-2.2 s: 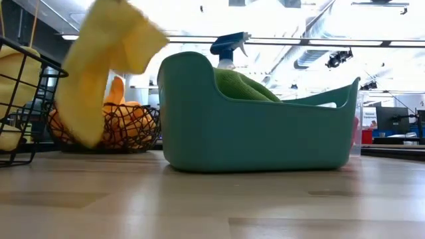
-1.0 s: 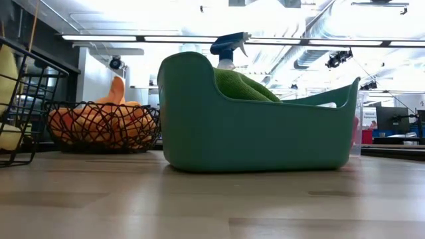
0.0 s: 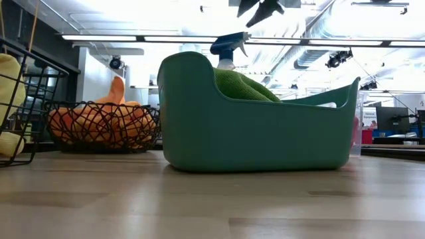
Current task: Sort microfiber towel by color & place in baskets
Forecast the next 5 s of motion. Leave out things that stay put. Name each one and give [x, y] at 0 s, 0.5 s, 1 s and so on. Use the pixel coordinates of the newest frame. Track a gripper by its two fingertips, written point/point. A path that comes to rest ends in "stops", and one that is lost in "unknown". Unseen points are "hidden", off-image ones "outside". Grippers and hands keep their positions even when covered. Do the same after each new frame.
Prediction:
green microfiber towel: hidden hidden hidden hidden hidden hidden [231, 13] [245, 36] [259, 59] [266, 77] [265, 87]
robot's left gripper: outside [169, 34]/[178, 21] [170, 38]/[178, 26] [170, 39]/[178, 26] [170, 39]/[178, 26] [169, 18]/[176, 5] [166, 18]/[174, 8] [175, 5]/outside outside outside outside
robot's right gripper: [239, 18]/[249, 26] [220, 75]/[228, 85] [215, 116]/[226, 123] [227, 136]/[239, 138] [235, 142]/[235, 142] [230, 73]/[231, 73] outside outside [258, 6]/[258, 6] [267, 59]/[267, 60] [256, 63]/[262, 75]

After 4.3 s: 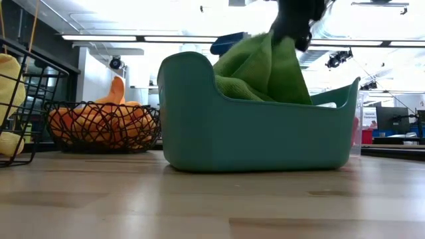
green microfiber towel: [267, 73] [265, 83] [264, 93] [263, 97] [263, 97] [263, 97] [263, 97] [261, 98] [257, 100] [254, 103] [252, 104]
green microfiber towel: hidden hidden hidden hidden hidden hidden [397, 40] [368, 52] [319, 71] [270, 90] [252, 96]
robot's right gripper: [267, 46]/[267, 46] [262, 64]/[265, 74] [285, 29]/[281, 61] outside/[391, 14] outside outside outside outside [264, 38]/[264, 39] [247, 118]/[247, 119] [251, 82]/[256, 93]

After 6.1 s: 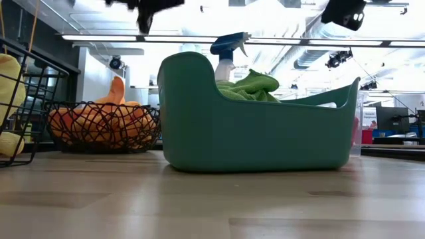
robot's left gripper: outside [148, 45]/[148, 45] [134, 57]/[134, 57] [133, 52]/[133, 52] [133, 53]/[133, 53] [125, 47]/[125, 47] [112, 26]/[112, 26] [110, 23]/[110, 22] [113, 34]/[113, 34] stops
robot's right gripper: [324, 20]/[324, 22] [333, 16]/[333, 16] [342, 11]/[342, 11] [342, 5]/[342, 5] outside outside outside outside [329, 25]/[329, 25] [347, 29]/[347, 29] [338, 62]/[338, 62]

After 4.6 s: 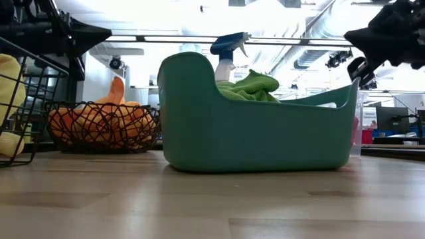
robot's left gripper: [113, 34]/[113, 34] [113, 34]/[113, 34] [113, 34]/[113, 34] [113, 35]/[113, 35] [113, 35]/[113, 35] [113, 35]/[113, 35] [113, 35]/[113, 35] [113, 35]/[113, 35] [113, 35]/[113, 35] [113, 36]/[113, 36] [98, 46]/[98, 46]
robot's right gripper: [346, 35]/[346, 35] [337, 67]/[337, 67] [338, 60]/[338, 60] [342, 56]/[342, 56] stops

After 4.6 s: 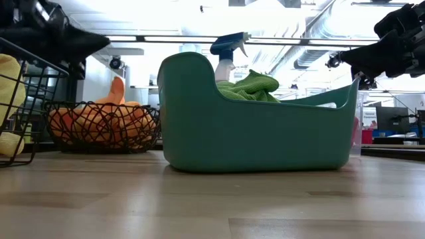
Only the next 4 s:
robot's left gripper: [111, 40]/[111, 40] [99, 47]/[99, 47] [102, 52]/[102, 52] stops

